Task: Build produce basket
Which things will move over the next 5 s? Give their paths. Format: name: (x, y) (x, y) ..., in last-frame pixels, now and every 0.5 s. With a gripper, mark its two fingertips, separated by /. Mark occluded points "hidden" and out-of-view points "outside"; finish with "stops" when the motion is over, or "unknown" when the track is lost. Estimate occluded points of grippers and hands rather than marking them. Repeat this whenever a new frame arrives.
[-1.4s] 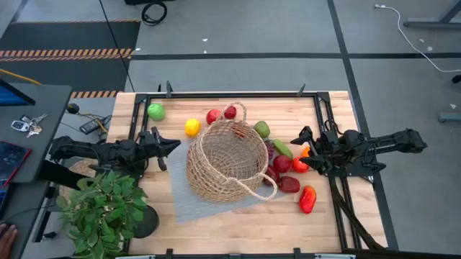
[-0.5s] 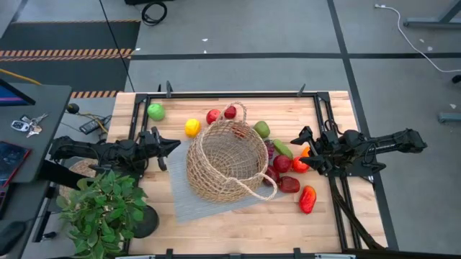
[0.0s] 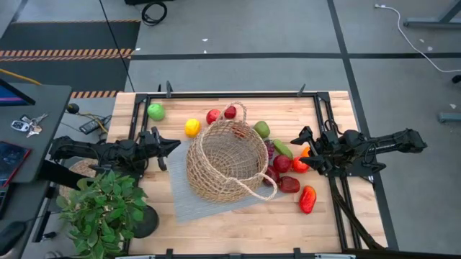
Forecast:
robot's right gripper: (298, 158)/(290, 142) (298, 158)/(290, 142) (298, 158)/(290, 142) (298, 158)/(290, 142) (298, 158)/(290, 142) (298, 153)/(291, 136) (302, 145)/(301, 125) (302, 132)/(305, 114) (290, 119)/(298, 109) (283, 127)/(291, 118) (278, 146)/(285, 139)

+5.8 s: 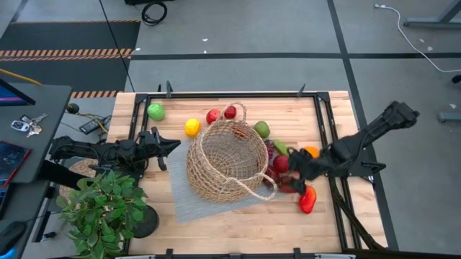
large dark red apple: (289, 185) (289, 185) (289, 185) (289, 185) (290, 186) (290, 186) (290, 186) (291, 187) (287, 177) (283, 165) (271, 116)
robot's right gripper: (284, 184)/(288, 170) (285, 192)/(288, 176) (289, 194)/(290, 177) (286, 209)/(287, 191) (291, 199)/(295, 181) (289, 194)/(294, 177) (284, 194)/(289, 177) (285, 194)/(289, 180) (289, 208)/(288, 191) (283, 175)/(277, 154) (265, 125)/(272, 102)

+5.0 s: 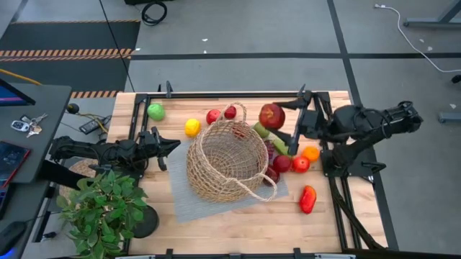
large dark red apple: (272, 117) (259, 111) (256, 118) (261, 117) (266, 107) (259, 123) (256, 130) (255, 130) (255, 121) (264, 131) (260, 138)
robot's right gripper: (266, 127)/(272, 103) (251, 121)/(257, 100) (251, 125)/(255, 107) (253, 129)/(258, 109) (258, 112)/(271, 94) (251, 128)/(259, 112) (250, 133)/(255, 121) (250, 134)/(255, 122) (250, 124)/(250, 110) (274, 146)/(259, 124) (269, 151)/(257, 128)

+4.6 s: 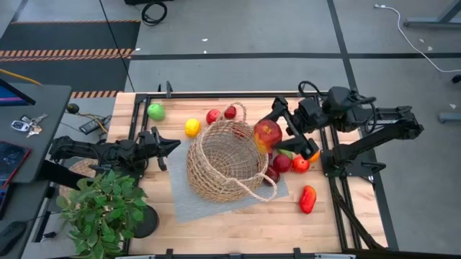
large dark red apple: (267, 136) (258, 139) (252, 142) (253, 143) (253, 144) (252, 145) (254, 145) (255, 142) (251, 136) (246, 135) (247, 136)
robot's right gripper: (273, 146)/(259, 124) (258, 149)/(252, 127) (251, 151)/(248, 131) (251, 151)/(249, 132) (250, 155)/(249, 137) (250, 155)/(249, 138) (250, 156)/(249, 139) (252, 150)/(253, 134) (247, 147)/(249, 130) (241, 146)/(241, 126) (247, 151)/(244, 130)

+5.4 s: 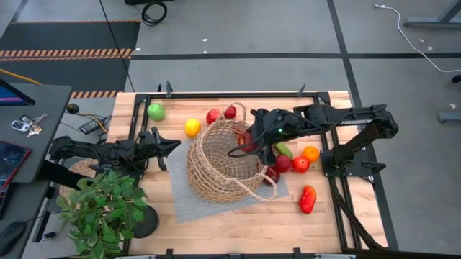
large dark red apple: (249, 142) (247, 145) (246, 145) (235, 149) (234, 148) (226, 156) (222, 161) (224, 163) (228, 165) (238, 163) (241, 161)
robot's right gripper: (247, 154)/(246, 134) (244, 157)/(243, 138) (243, 157)/(242, 138) (232, 159)/(232, 141) (232, 159)/(231, 142) (223, 166)/(222, 150) (220, 171)/(217, 155) (222, 171)/(221, 155) (225, 171)/(224, 154) (228, 160)/(227, 141) (250, 139)/(252, 119)

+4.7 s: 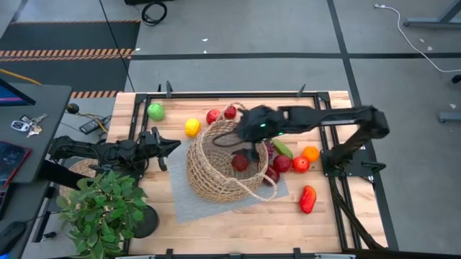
robot's right gripper: (233, 153)/(232, 133) (254, 129)/(258, 111) (260, 113)/(269, 102) (252, 111)/(259, 101) (243, 110)/(249, 99) (231, 113)/(234, 101) (226, 115)/(229, 103) (225, 116)/(229, 103) (225, 112)/(228, 99) (225, 117)/(230, 104) (226, 115)/(232, 103)

